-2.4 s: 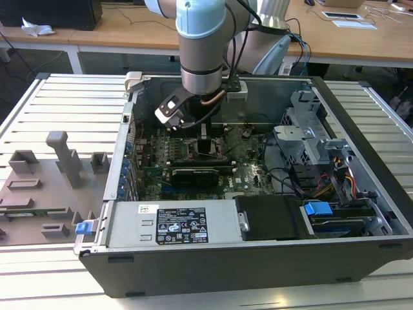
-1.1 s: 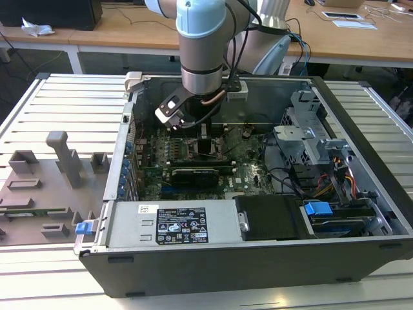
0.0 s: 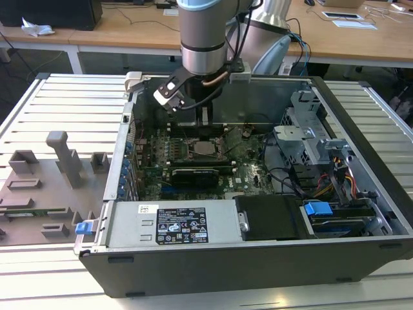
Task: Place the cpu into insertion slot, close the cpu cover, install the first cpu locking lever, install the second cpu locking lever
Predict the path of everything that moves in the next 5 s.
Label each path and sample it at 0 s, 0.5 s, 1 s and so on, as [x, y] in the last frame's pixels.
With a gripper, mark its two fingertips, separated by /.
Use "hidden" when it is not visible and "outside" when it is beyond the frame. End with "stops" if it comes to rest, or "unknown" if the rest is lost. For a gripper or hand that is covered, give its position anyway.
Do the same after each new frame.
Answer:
gripper: [205, 142]/[204, 134] [205, 134]/[205, 133] [205, 130]/[205, 130] [205, 130]/[205, 130] [205, 130]/[205, 129] [205, 130]/[205, 129] [210, 130]/[210, 129] [214, 129]/[214, 129] [215, 121]/[215, 121] [215, 121]/[215, 121] [221, 121]/[221, 121]

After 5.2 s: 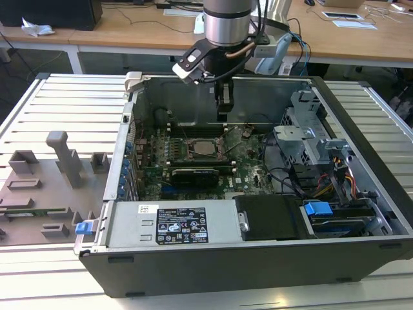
gripper: [224, 121]/[224, 121] [233, 121]/[233, 121] [240, 121]/[240, 121] [246, 121]/[246, 121] [252, 121]/[252, 121] [255, 121]/[255, 121] [255, 124]/[254, 124] [254, 126]/[254, 125] [252, 128]/[252, 128] [251, 132]/[251, 132] [249, 134]/[249, 134]

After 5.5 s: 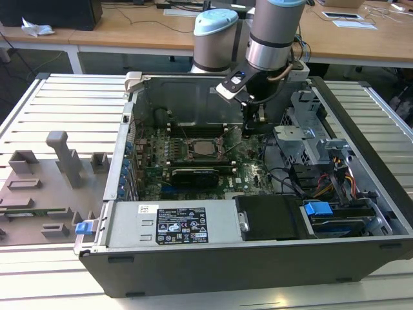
metal CPU cover frame: [231, 140] [228, 139] [225, 139] [223, 138] [222, 138] [221, 138] [221, 138] [220, 138] [220, 138] [216, 140] [212, 143]
gripper: [245, 134]/[245, 134] [240, 134]/[240, 134] [236, 134]/[236, 134] [235, 134]/[235, 134] [233, 134]/[232, 134] [232, 134]/[232, 134] [231, 134]/[231, 134] [230, 134]/[230, 134] [229, 134]/[229, 134] [226, 135]/[226, 134] [224, 135]/[224, 134]

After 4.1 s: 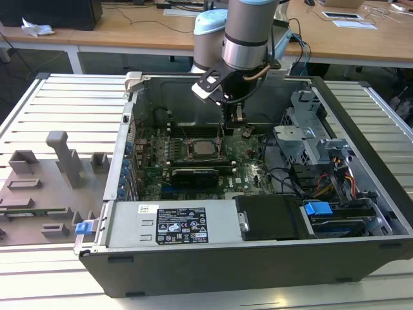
metal CPU cover frame: [219, 138] [215, 140] [212, 143] [208, 146] stops
gripper: [228, 134]/[228, 134] [226, 135]/[226, 134] [223, 135]/[223, 134] [218, 135]/[218, 135] [215, 135]/[215, 135] [212, 135]/[211, 135] [208, 136]/[208, 136] [206, 136]/[206, 136] [204, 137]/[204, 137] stops

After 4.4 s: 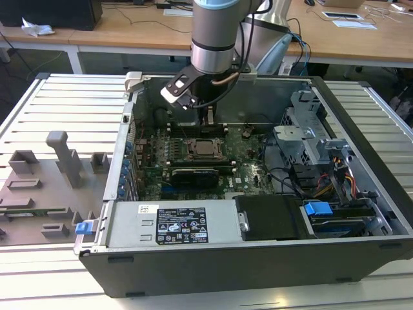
gripper: [204, 138]/[204, 138] [203, 139]/[203, 139] [201, 142]/[201, 142] [194, 145]/[194, 145] [191, 147]/[191, 147] [191, 148]/[191, 148] [195, 148]/[194, 148] [199, 148]/[198, 148] [205, 148]/[205, 148] [207, 144]/[207, 144] [207, 139]/[207, 139]

